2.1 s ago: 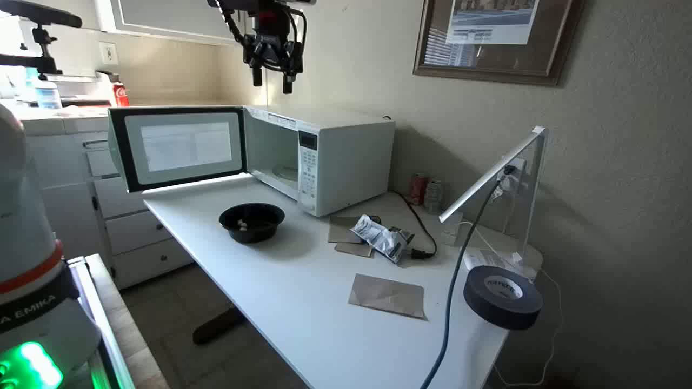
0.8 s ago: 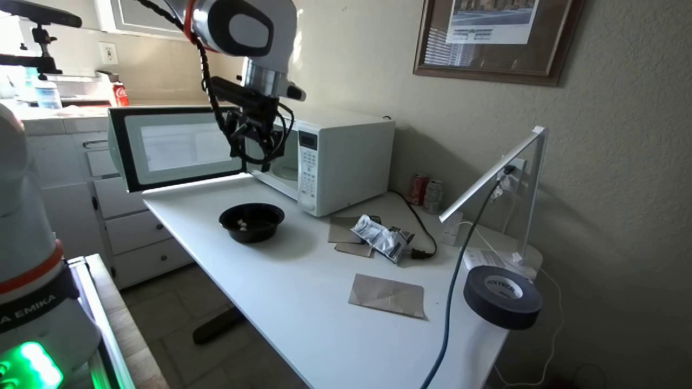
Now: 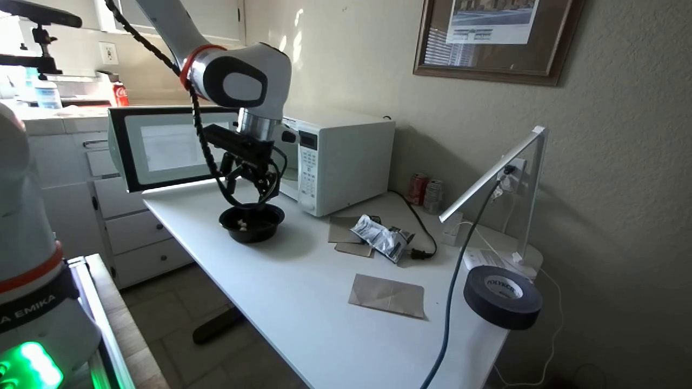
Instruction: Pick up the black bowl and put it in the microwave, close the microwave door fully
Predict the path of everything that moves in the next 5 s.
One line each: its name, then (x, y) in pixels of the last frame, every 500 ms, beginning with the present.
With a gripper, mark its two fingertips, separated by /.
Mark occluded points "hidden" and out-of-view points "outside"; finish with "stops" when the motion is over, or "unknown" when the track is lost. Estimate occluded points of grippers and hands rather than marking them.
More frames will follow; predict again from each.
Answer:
black bowl: (252, 223) (252, 223) (252, 223) (252, 223) (250, 223) (245, 217) (236, 202) (240, 178) (240, 175) (249, 166) (257, 162)
gripper: (260, 209)/(231, 196) (257, 221)/(231, 205) (257, 237)/(236, 219) (265, 238)/(252, 224) (265, 235)/(262, 231) (265, 230)/(263, 228) (251, 213)/(250, 211) (252, 190)/(251, 188) (253, 187)/(252, 185) (261, 176)/(260, 174) (265, 174)/(264, 172)

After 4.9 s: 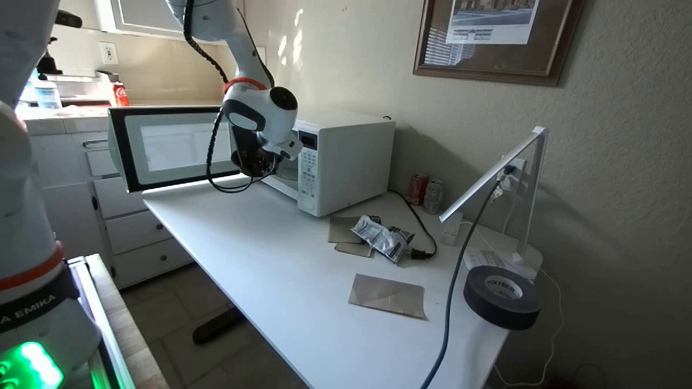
black bowl: (254, 162) (265, 163) (274, 165) (279, 166) stops
gripper: (264, 173)/(263, 171) (270, 175)/(270, 173) (278, 174)/(278, 173) (278, 177)/(278, 175) (278, 175)/(278, 174) (277, 174)/(278, 171) (283, 172)/(286, 158) (282, 176)/(285, 156) (276, 175)/(276, 155) (264, 177)/(259, 157) (261, 160)/(247, 141)

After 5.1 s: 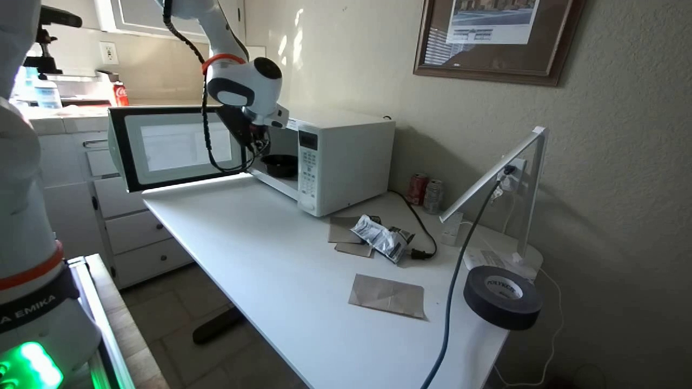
gripper: (259, 156)/(244, 137) (230, 129)/(209, 112) (222, 124)/(198, 109) (207, 98)/(178, 87) (190, 90)/(160, 82) (188, 95)/(162, 92) (181, 94)/(155, 92) (181, 100)/(155, 97) (184, 103)/(158, 101) stops

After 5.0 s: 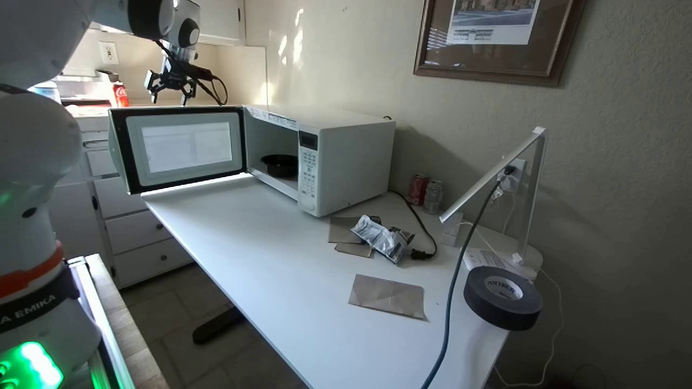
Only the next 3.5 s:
white microwave door: (180, 147) (182, 149) (188, 151) (211, 153) (247, 156) (267, 156) stops
gripper: (183, 106)/(157, 103) (191, 110)/(164, 108) (193, 112)/(166, 109) (220, 122)/(192, 119) (238, 130)/(210, 126) (247, 121)/(220, 119) (256, 102)/(230, 102) (262, 95)/(236, 96)

